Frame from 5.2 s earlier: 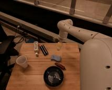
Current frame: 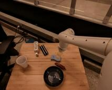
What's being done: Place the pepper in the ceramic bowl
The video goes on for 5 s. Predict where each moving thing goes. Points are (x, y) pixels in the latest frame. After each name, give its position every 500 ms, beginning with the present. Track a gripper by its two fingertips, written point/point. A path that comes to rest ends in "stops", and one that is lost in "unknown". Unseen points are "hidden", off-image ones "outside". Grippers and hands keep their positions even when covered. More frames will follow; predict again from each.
robot's right gripper: (58, 58)/(63, 49) (57, 58)/(63, 49) (61, 63)/(67, 55) (61, 66)/(68, 59) (61, 67)/(67, 59) (60, 67)/(67, 59) (60, 67)/(67, 59) (60, 67)/(67, 60) (60, 65)/(67, 57) (60, 62)/(67, 54) (60, 64)/(67, 56)

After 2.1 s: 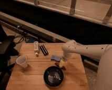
dark red pepper: (60, 66) (60, 66) (60, 66) (60, 66) (60, 66) (60, 66) (60, 66) (61, 66) (62, 65) (63, 65) (62, 66)
robot's right gripper: (60, 67)/(67, 59) (60, 67)/(67, 60) (60, 67)/(67, 59) (60, 67)/(67, 60) (60, 64)/(67, 56) (60, 63)/(67, 54) (60, 64)/(67, 56) (60, 66)/(67, 59) (60, 69)/(67, 62) (61, 69)/(66, 64) (63, 67)/(64, 65)

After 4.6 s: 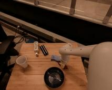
dark red pepper: (63, 65) (61, 66) (60, 66) (59, 67) (58, 67) (57, 68) (57, 70) (54, 75) (53, 78) (54, 77) (55, 77)
robot's right gripper: (62, 68)/(65, 64) (63, 66)/(64, 65) (61, 66)/(62, 65) (58, 67)/(59, 66) (58, 68)/(59, 67) (58, 70)/(59, 68) (58, 71)/(59, 69) (54, 77)/(57, 71) (50, 86)/(55, 74) (51, 85)/(56, 72) (51, 83)/(55, 74)

